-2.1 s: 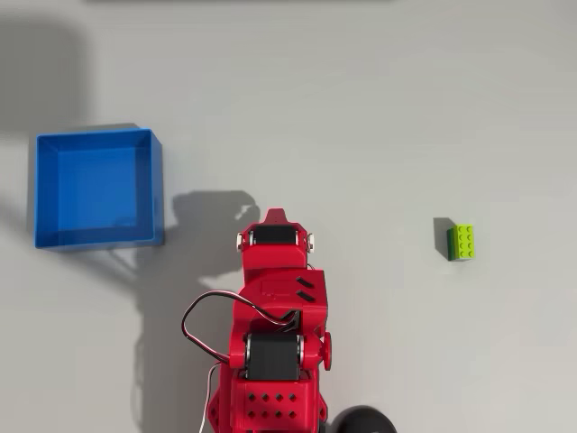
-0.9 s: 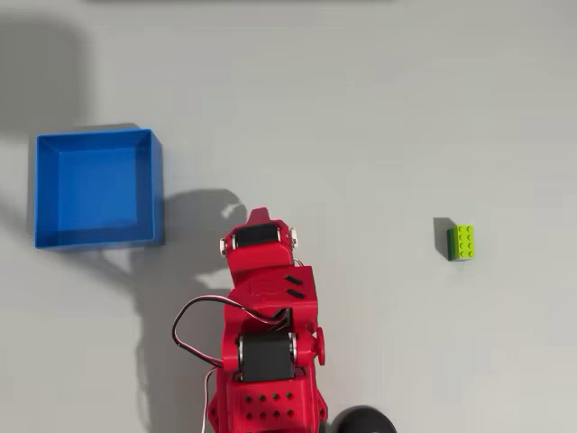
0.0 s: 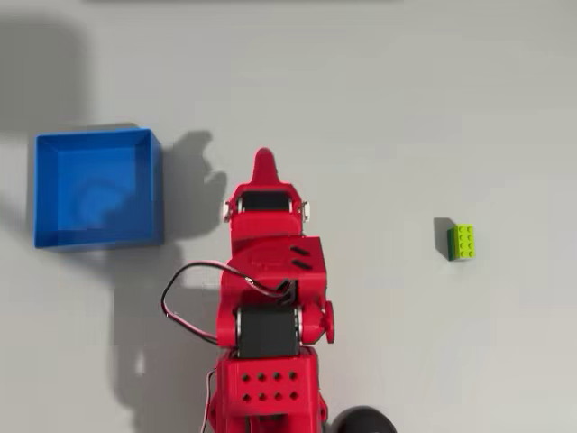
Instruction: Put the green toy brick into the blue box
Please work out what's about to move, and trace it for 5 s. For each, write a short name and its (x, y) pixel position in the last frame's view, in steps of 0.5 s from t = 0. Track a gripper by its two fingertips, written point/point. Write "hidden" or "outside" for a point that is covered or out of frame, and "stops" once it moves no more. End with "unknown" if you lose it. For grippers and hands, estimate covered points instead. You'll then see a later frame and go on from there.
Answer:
green toy brick: (461, 243) (461, 243) (461, 243) hidden hidden hidden hidden (458, 242) (447, 237) (421, 219) hidden
red robot gripper: (264, 150)/(266, 192) (330, 130)/(316, 185) (417, 158)/(388, 204) (476, 208)/(435, 240) (491, 227)/(446, 254) (484, 230)/(444, 254) (476, 233)/(445, 253) (467, 235)/(446, 250) (455, 230)/(439, 244) (417, 206)/(403, 221) (356, 178)/(347, 194)

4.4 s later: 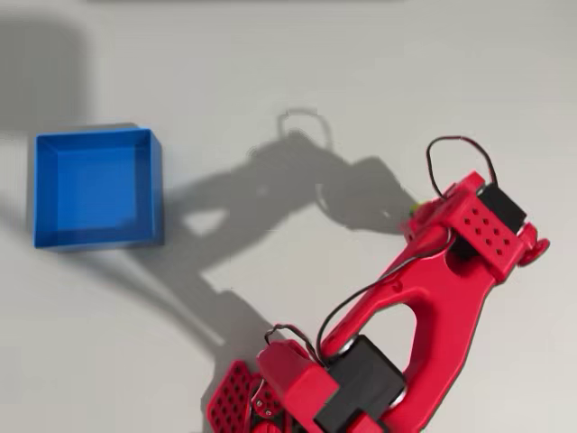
red robot gripper: (429, 212)/(414, 226) (368, 184)/(358, 200) (307, 155)/(303, 173) (239, 133)/(242, 152) (138, 152)/(147, 169) (84, 189)/(96, 204) (92, 205)/(104, 219) (87, 198)/(106, 222) (80, 189)/(105, 221) (140, 180)/(157, 212) (199, 171)/(210, 202)

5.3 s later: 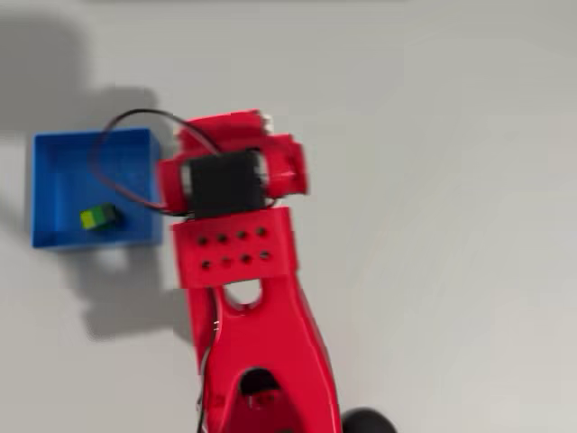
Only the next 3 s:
red robot gripper: (234, 166)/(241, 197) (258, 188)/(261, 209) (277, 206)/(277, 219) (273, 210)/(273, 221) (272, 215)/(272, 226) (271, 221)/(271, 231) (271, 223)/(271, 233)

